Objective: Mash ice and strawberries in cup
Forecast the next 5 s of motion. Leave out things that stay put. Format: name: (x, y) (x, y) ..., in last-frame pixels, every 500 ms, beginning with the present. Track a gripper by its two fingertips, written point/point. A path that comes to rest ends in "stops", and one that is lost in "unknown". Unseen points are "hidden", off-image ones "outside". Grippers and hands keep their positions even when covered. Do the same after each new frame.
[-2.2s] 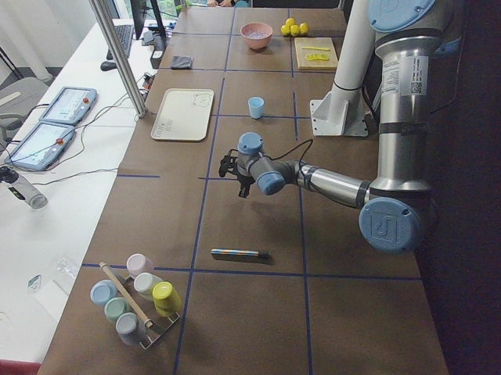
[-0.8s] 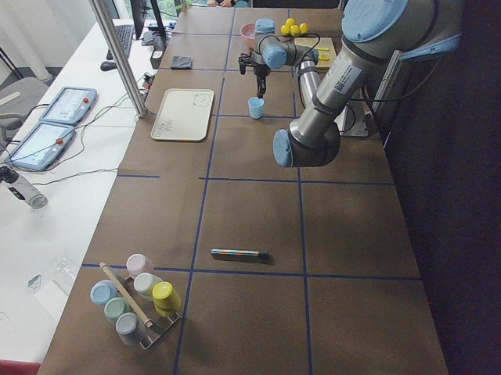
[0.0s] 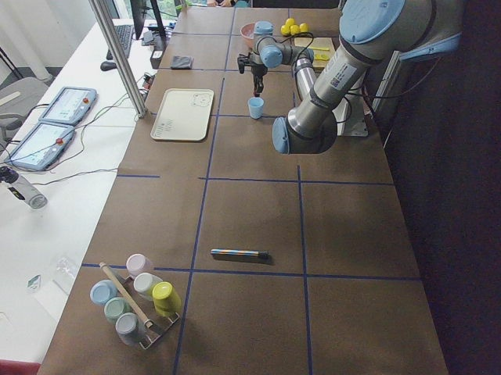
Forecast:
robot's left gripper: (257, 97)/(257, 93) (256, 101)/(255, 96) (256, 106)/(255, 95) (246, 126)/(249, 113) (224, 167)/(231, 152) (215, 213)/(224, 194) (217, 246)/(224, 225) (217, 263)/(220, 242) (222, 261)/(225, 242) (226, 260)/(228, 242) (227, 259)/(229, 245)

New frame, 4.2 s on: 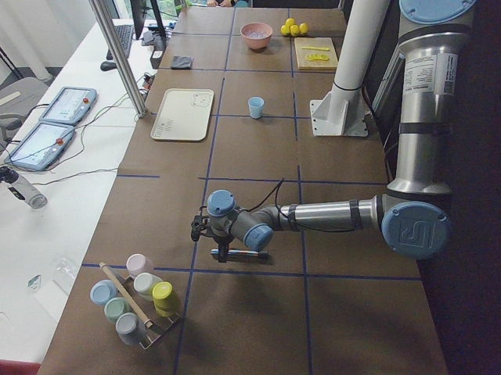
metal muddler with black tip: (240, 254) (239, 252) (238, 250) (230, 233) (214, 201) (207, 172) (202, 142) (219, 111) (248, 77) (251, 79) (252, 83)
robot's left gripper: (224, 260)/(226, 241) (226, 260)/(229, 243) (227, 257)/(229, 247) (222, 243)/(224, 237) (203, 201)/(207, 196) (190, 155)/(195, 151) (192, 107)/(199, 105) (211, 79)/(218, 79) (242, 67)/(248, 66) (250, 63)/(256, 62) (247, 74)/(253, 72)

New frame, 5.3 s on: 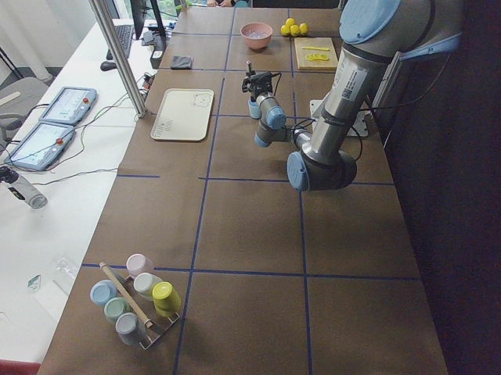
metal muddler with black tip: (252, 85) (252, 85) (253, 85) (250, 87) (244, 91) (238, 94) (235, 109) (232, 127) (231, 148) (234, 179) (236, 206)
robot's left gripper: (249, 76)/(255, 74) (252, 82)/(257, 80) (251, 81)/(256, 79) (246, 70)/(252, 68) (240, 70)/(245, 69) (230, 85)/(234, 84) (232, 97)/(236, 95) (225, 119)/(230, 118) (214, 139)/(219, 136) (210, 174)/(212, 170) (225, 212)/(226, 206)

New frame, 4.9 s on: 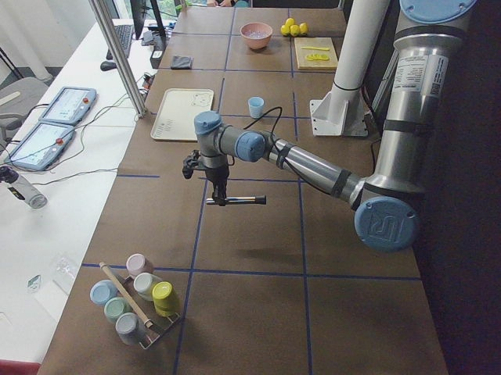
metal muddler with black tip: (236, 201) (237, 218) (238, 236) (239, 253) stops
robot's left gripper: (221, 202)/(222, 196) (227, 234)/(228, 228) (228, 251)/(228, 245) (227, 257)/(227, 246) (225, 256)/(227, 235) (223, 258)/(228, 235) (211, 266)/(217, 240) (212, 271)/(219, 243) (217, 275)/(223, 246) (224, 277)/(230, 248) (224, 277)/(230, 249)

